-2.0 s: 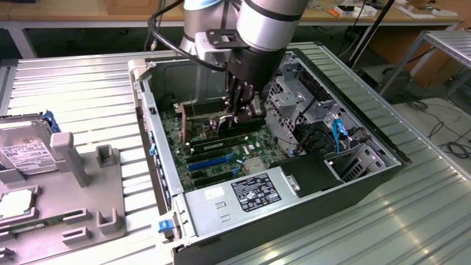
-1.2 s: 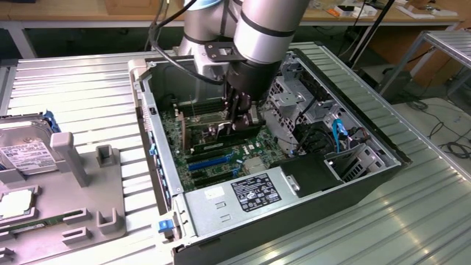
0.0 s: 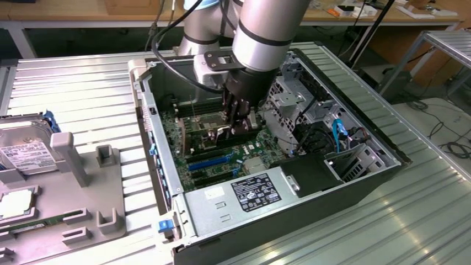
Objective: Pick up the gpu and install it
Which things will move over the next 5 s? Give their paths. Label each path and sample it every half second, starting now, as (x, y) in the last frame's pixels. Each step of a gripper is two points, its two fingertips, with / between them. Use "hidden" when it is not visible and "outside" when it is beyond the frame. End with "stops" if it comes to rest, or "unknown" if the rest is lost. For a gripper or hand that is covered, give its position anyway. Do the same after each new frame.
graphics card: (219, 137) (219, 138) (218, 139) (218, 142) (217, 144) (216, 146) (214, 146) (212, 147) stops
robot gripper: (233, 135)/(231, 130) (233, 136)/(231, 131) (232, 138)/(230, 133) (232, 140)/(229, 135) (231, 144)/(228, 138) (229, 145)/(227, 140) (227, 146)/(225, 141) (224, 146)/(222, 141) stops

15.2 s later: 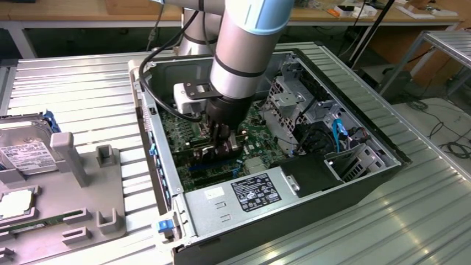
robot gripper: (218, 155)/(216, 149) (217, 155)/(215, 150) (217, 156)/(215, 150) (217, 156)/(215, 151) (217, 157)/(215, 152) (216, 157)/(214, 152) (217, 158)/(214, 151) (217, 160)/(214, 149) (217, 159)/(213, 146) (219, 151)/(215, 137) (218, 148)/(215, 140)

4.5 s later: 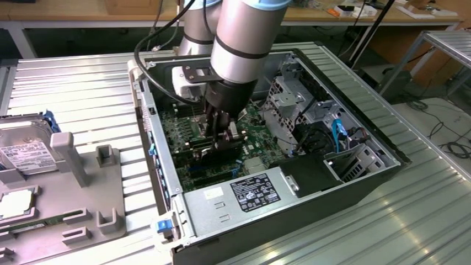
robot gripper: (219, 151)/(215, 137) (218, 148)/(215, 140) (217, 146)/(216, 141) (217, 146)/(216, 141) (217, 146)/(215, 142) stops

